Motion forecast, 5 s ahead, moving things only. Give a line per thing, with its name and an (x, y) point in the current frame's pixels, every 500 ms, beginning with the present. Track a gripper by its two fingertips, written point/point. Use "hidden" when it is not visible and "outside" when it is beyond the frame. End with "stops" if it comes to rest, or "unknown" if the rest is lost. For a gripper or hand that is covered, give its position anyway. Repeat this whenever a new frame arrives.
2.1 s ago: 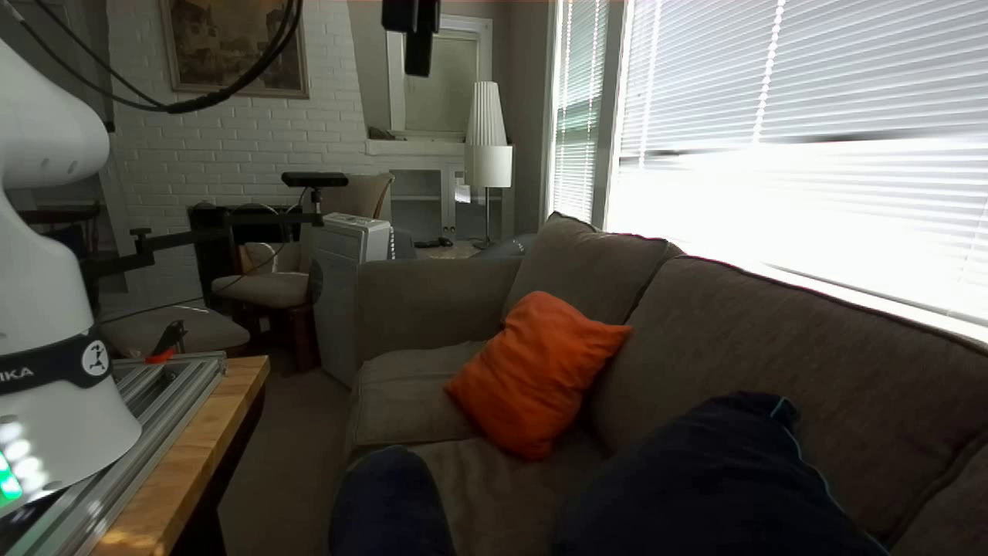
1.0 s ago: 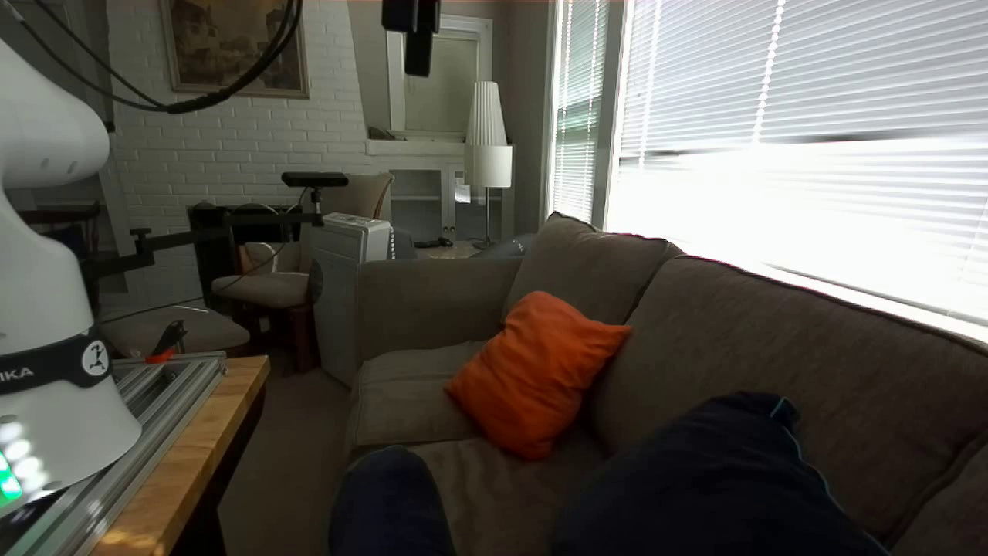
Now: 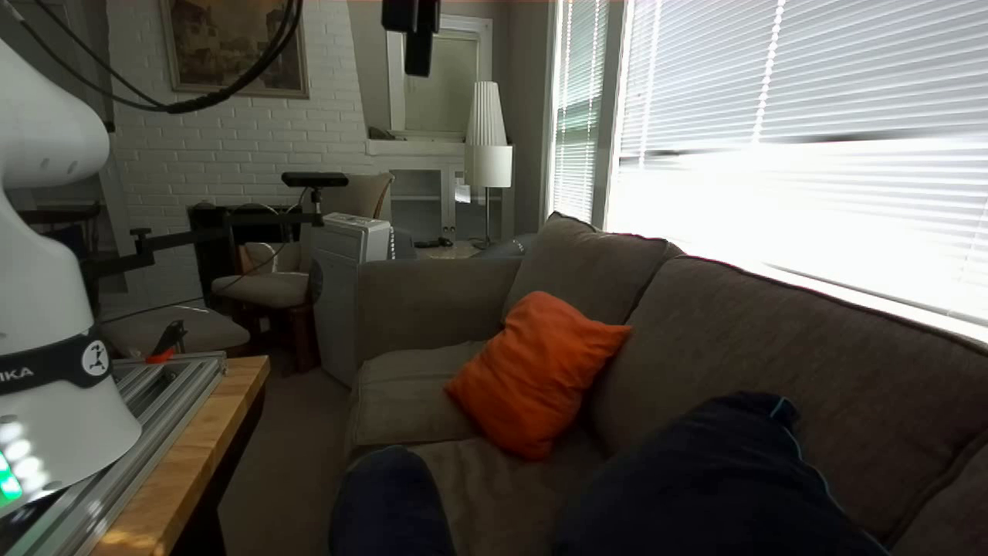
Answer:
gripper: (399, 26)/(418, 72) (399, 26)/(418, 72) (399, 26)/(418, 72) (399, 26)/(418, 72) (406, 49)/(417, 79) (406, 49)/(417, 79) (419, 52)/(415, 82) (420, 73)/(416, 86) (420, 73)/(416, 86) (422, 65)/(414, 87) (424, 42)/(412, 84)

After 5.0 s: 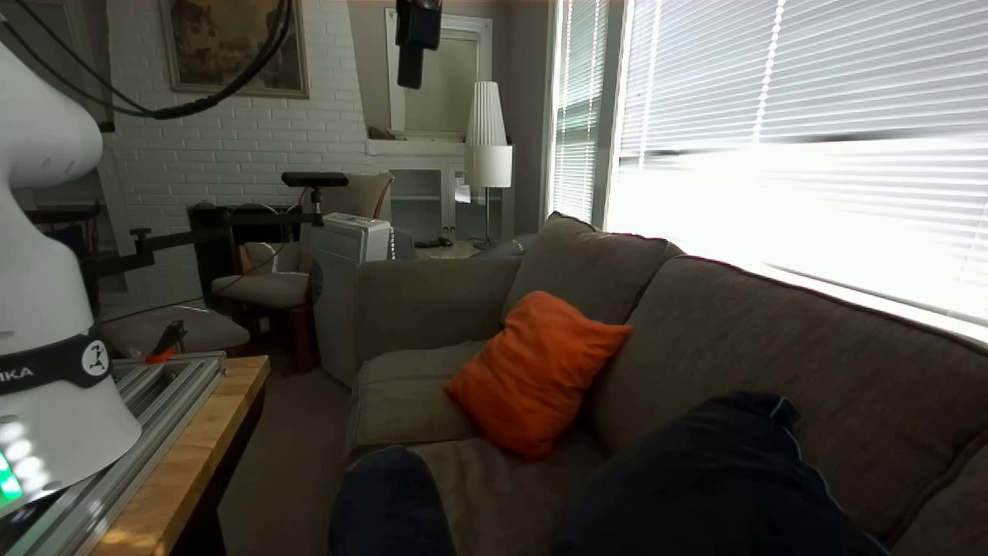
gripper: (424, 42)/(412, 84) (424, 62)/(414, 98) (523, 174)/(500, 187) (627, 255)/(574, 250) (629, 257)/(575, 252) (629, 257)/(575, 252) (629, 257)/(575, 252) (632, 262)/(577, 256) (757, 351)/(660, 319) (776, 350)/(683, 309) (723, 387)/(642, 336)

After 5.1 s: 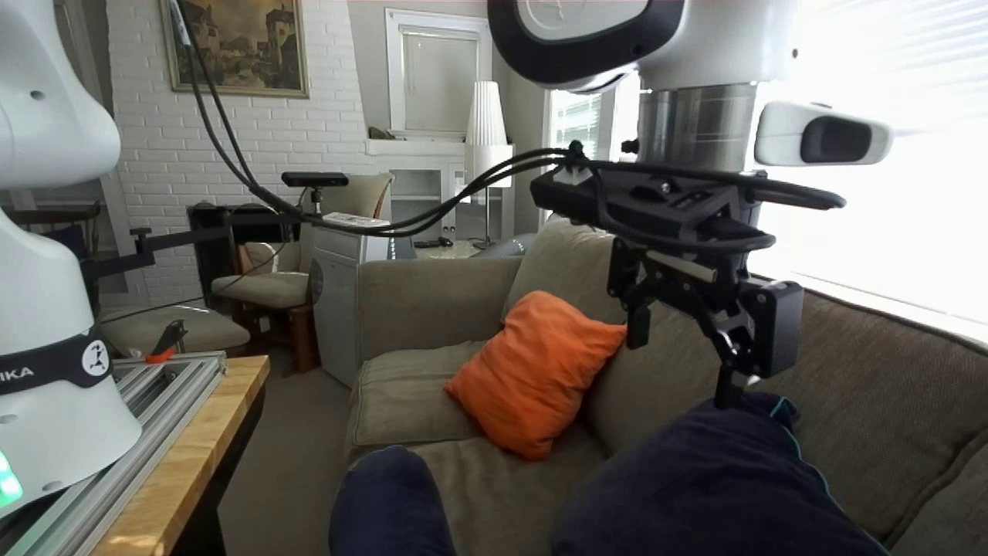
gripper: (722, 401)/(639, 348) (718, 449)/(631, 388) (708, 482)/(623, 415) (709, 553)/(629, 481) outside/(665, 527) outside outside outside outside outside outside

